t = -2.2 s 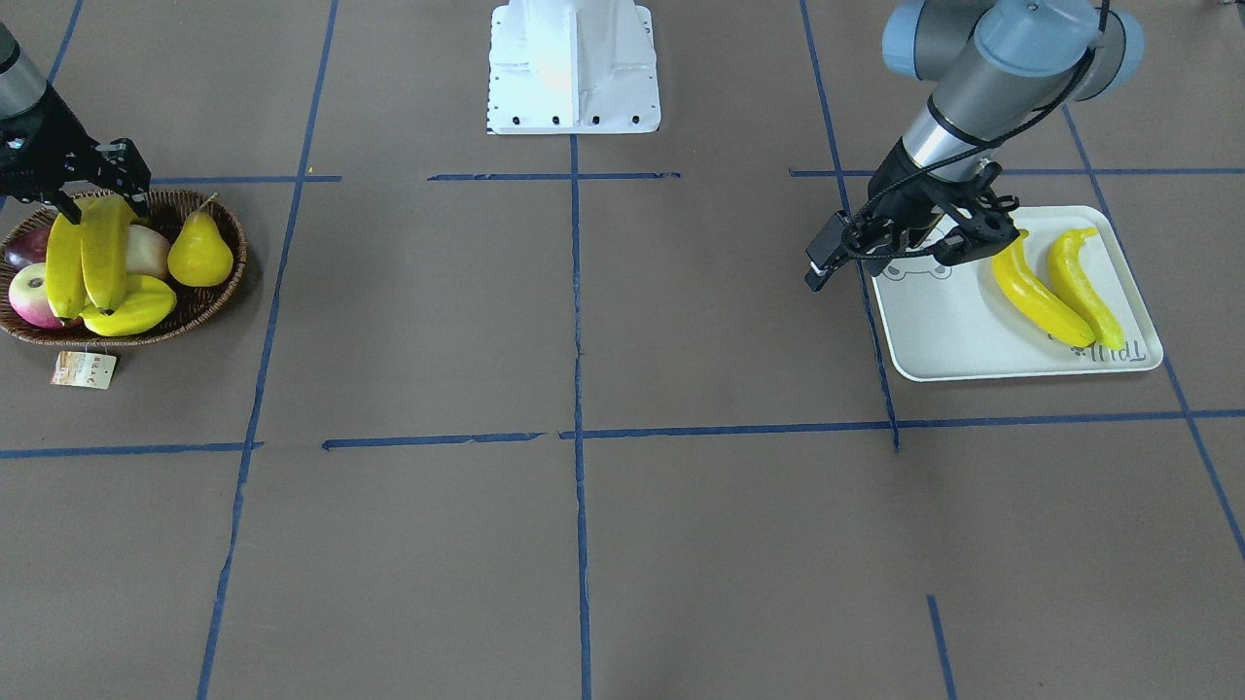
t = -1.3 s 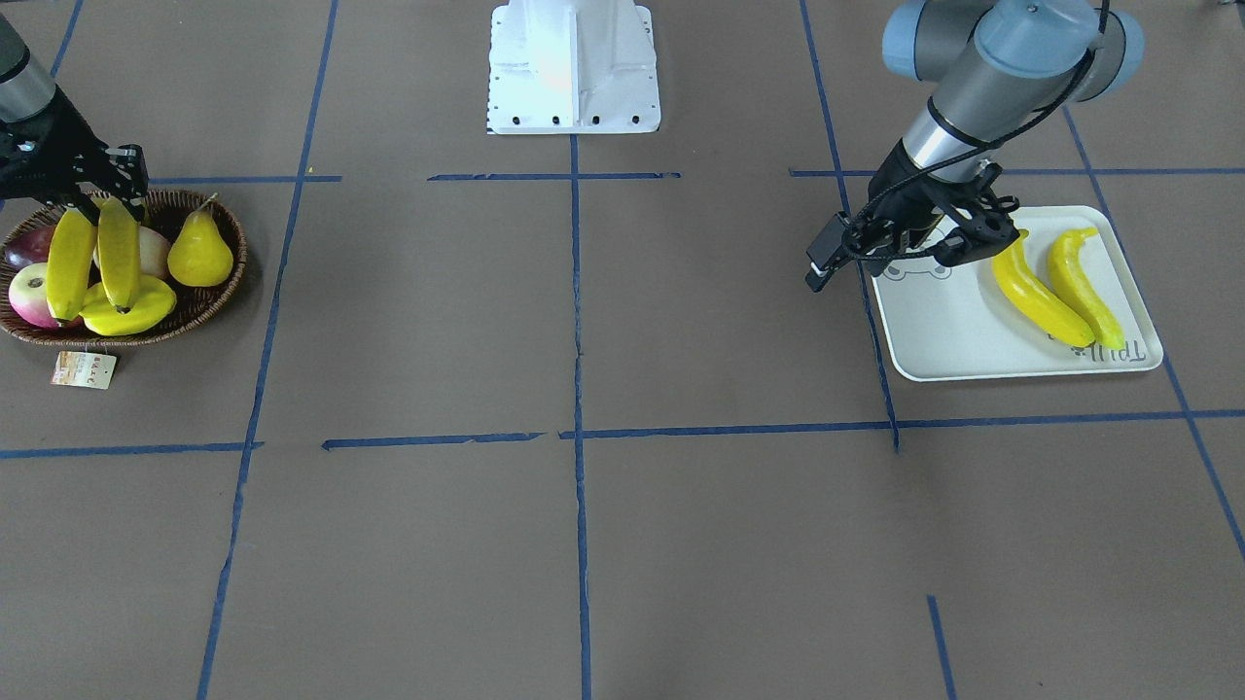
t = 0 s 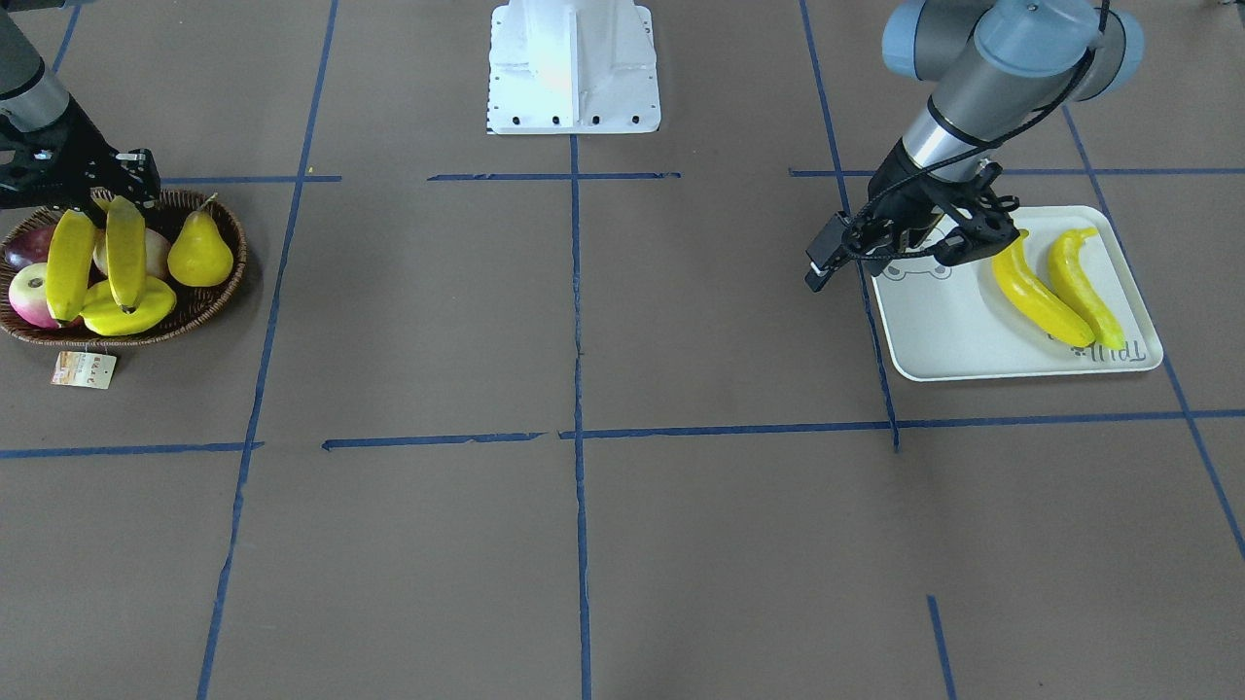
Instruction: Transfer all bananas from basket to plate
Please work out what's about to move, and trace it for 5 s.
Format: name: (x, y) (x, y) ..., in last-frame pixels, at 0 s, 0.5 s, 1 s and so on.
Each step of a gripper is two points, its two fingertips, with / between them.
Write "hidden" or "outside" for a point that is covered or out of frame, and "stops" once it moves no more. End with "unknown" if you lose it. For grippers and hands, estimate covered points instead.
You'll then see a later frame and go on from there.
yellow banana: (124, 249) (114, 230) (103, 212) (162, 199) (294, 192) (426, 185) (512, 176) (530, 165) (549, 154) (621, 174) (725, 213)
robot's left gripper: (867, 273)/(812, 286) (867, 272)/(813, 285) (868, 272)/(813, 286) (862, 272)/(807, 284) (786, 267)/(730, 272) (691, 228)/(641, 217) (622, 185)/(568, 165) (581, 168)/(526, 146) (568, 163)/(520, 143) (552, 160)/(532, 152) (580, 188)/(560, 182)
robot's right gripper: (153, 220)/(107, 225) (153, 222)/(117, 227) (149, 196)/(118, 202) (159, 164)/(131, 177) (300, 191)/(272, 206) (462, 163)/(434, 179) (548, 130)/(521, 148) (569, 108)/(542, 129) (571, 104)/(545, 125) (577, 90)/(539, 121) (578, 68)/(518, 117)

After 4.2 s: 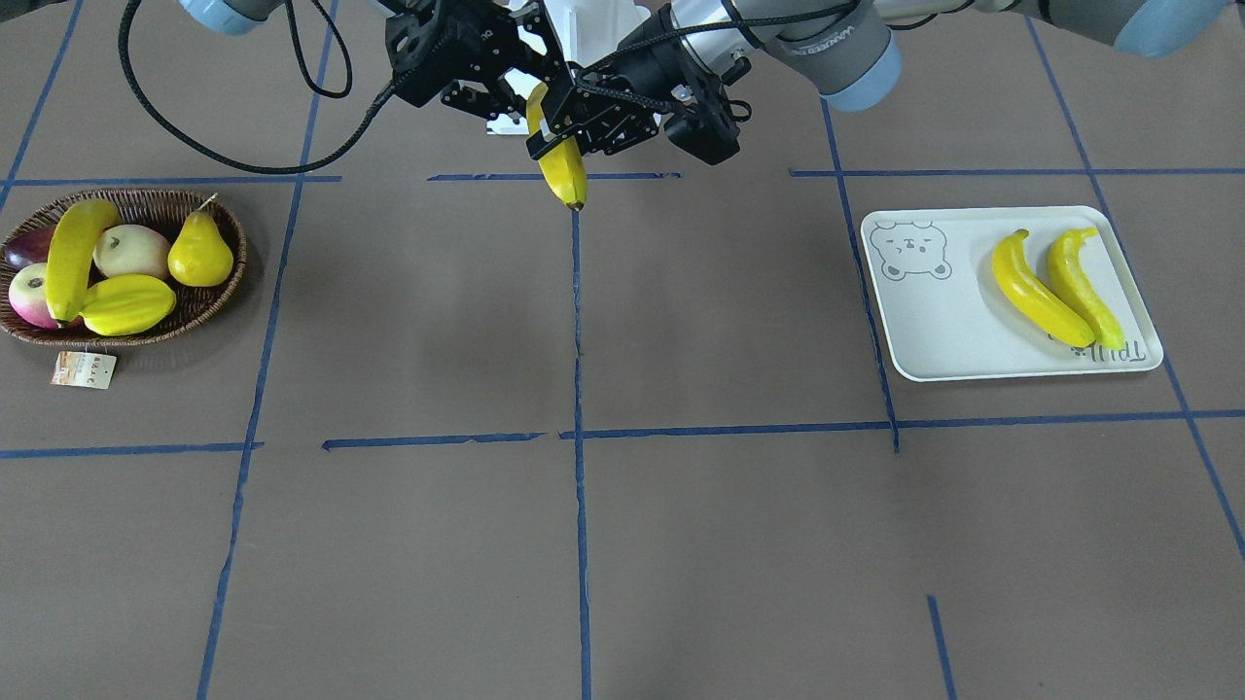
yellow banana: (556, 150) (660, 189) (764, 228) (868, 267) (944, 274) (978, 283) (977, 294) stops
robot's left gripper: (555, 162)/(528, 151) (553, 161)/(533, 152) (640, 228)/(620, 225) (864, 294)/(844, 299) (962, 288)/(943, 296) (992, 303)/(973, 313) (1004, 296)/(956, 319) (978, 281)/(921, 301) (936, 272)/(881, 291) (854, 257)/(799, 272) (831, 251)/(777, 266)
robot's right gripper: (572, 102)/(545, 123) (581, 75)/(527, 120) (570, 69)/(509, 119) (536, 92)/(474, 137) (515, 115)/(452, 155) (513, 116)/(450, 155) (484, 134)/(421, 169) (343, 189)/(280, 206) (177, 201)/(101, 209) (109, 219)/(28, 221) (105, 228)/(25, 228)

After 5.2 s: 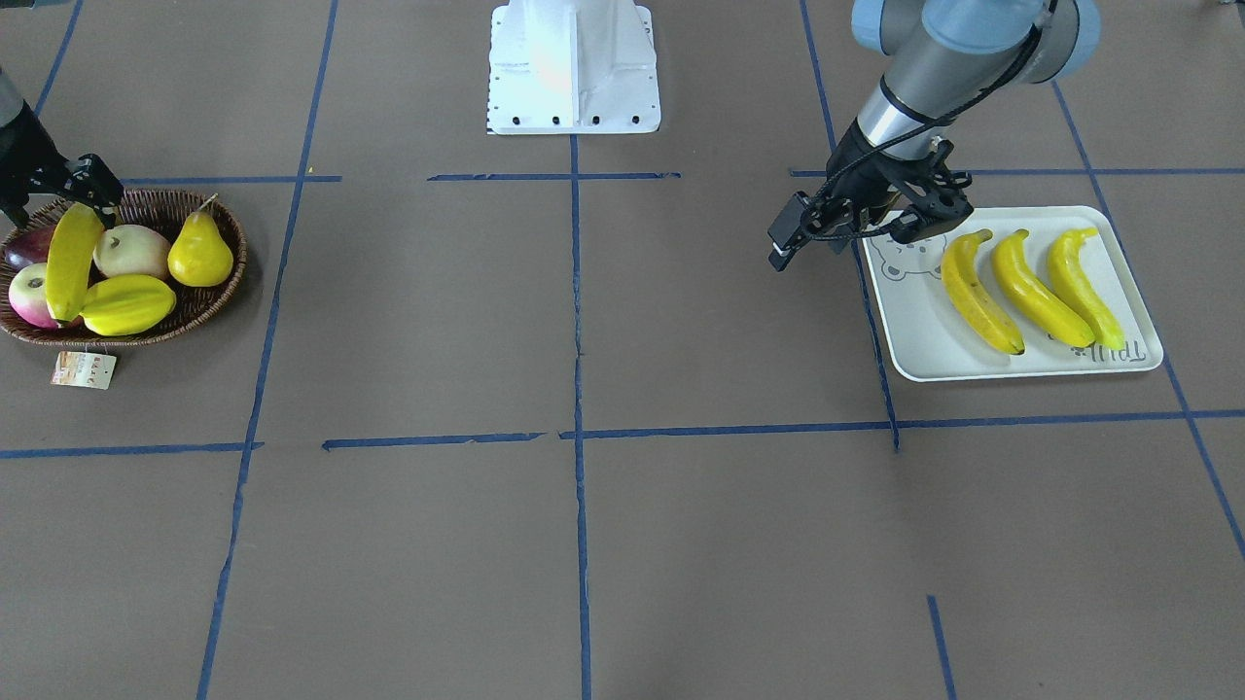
yellow banana: (72, 255) (70, 255) (67, 255) (104, 250) (155, 244) (207, 237) (344, 204) (483, 170) (559, 152) stops
robot's left gripper: (830, 250)/(776, 266) (829, 250)/(775, 266) (828, 251)/(774, 266) (827, 250)/(773, 265) (812, 251)/(757, 264) (733, 232)/(676, 233) (668, 217)/(616, 208) (640, 207)/(587, 193) (606, 187)/(550, 171) (577, 169)/(524, 152) (557, 169)/(531, 161)
robot's right gripper: (111, 226)/(31, 226) (120, 219)/(49, 221) (99, 223)/(69, 223) (77, 184)/(48, 187) (89, 176)/(62, 188) (240, 185)/(216, 200) (454, 157)/(430, 173) (565, 118)/(542, 135) (579, 109)/(556, 126) stops

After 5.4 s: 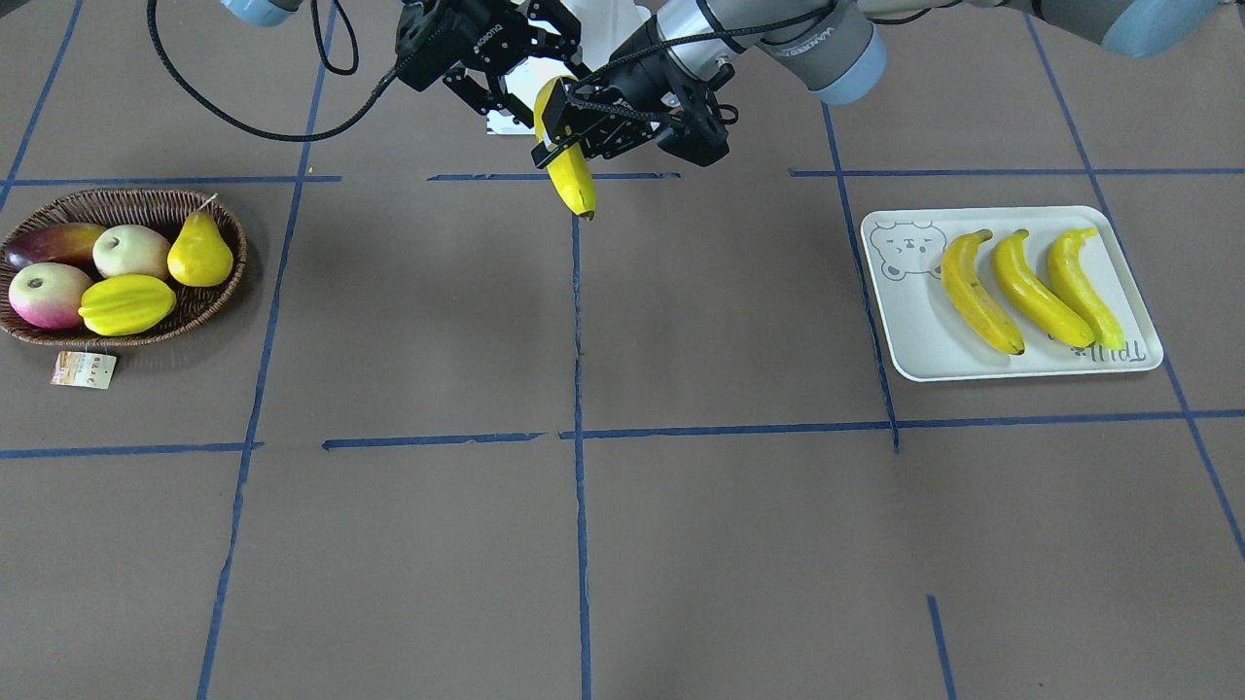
yellow banana: (564, 152) (620, 197) (762, 236) (888, 269) (914, 281) (939, 294) stops
robot's left gripper: (554, 168)/(535, 162) (604, 214)/(585, 212) (779, 283)/(760, 290) (902, 294)/(884, 303) (933, 300)/(914, 309) (951, 301)/(931, 311) (991, 287)/(935, 311) (1108, 279)/(1038, 294) outside/(1195, 276) outside outside
robot's right gripper: (590, 82)/(536, 122) (582, 73)/(524, 116) (544, 97)/(485, 138) (449, 158)/(388, 189) (245, 233)/(164, 257) (100, 250)/(1, 273) (18, 263)/outside outside outside outside outside

